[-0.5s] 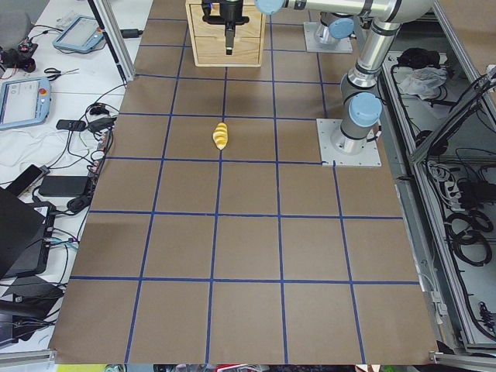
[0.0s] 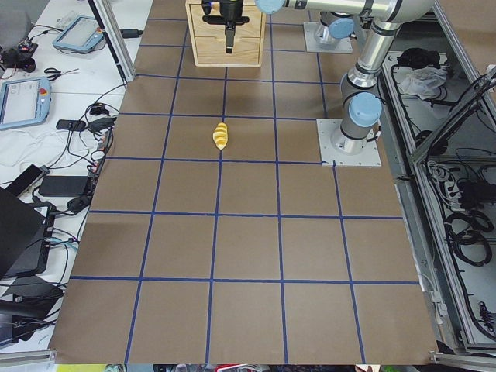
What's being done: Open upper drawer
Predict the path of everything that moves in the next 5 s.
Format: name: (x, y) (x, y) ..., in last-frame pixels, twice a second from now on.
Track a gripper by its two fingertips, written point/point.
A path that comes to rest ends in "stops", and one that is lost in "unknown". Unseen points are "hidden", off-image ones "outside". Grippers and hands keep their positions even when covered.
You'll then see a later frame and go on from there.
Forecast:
wooden upper drawer with black handle: (226, 9) (226, 9) (226, 9) (226, 9) (226, 9) (226, 9) (226, 15) (226, 21) (226, 33) (225, 39) (225, 41)
black robot gripper: (229, 53)/(229, 46) (230, 52)/(230, 46) (231, 52)/(231, 46) (228, 48)/(228, 42) (225, 43)/(225, 38) (222, 39)/(222, 33) (218, 46)/(218, 41) (215, 54)/(215, 48) (214, 68)/(214, 61) (219, 69)/(219, 63) (228, 62)/(228, 56)

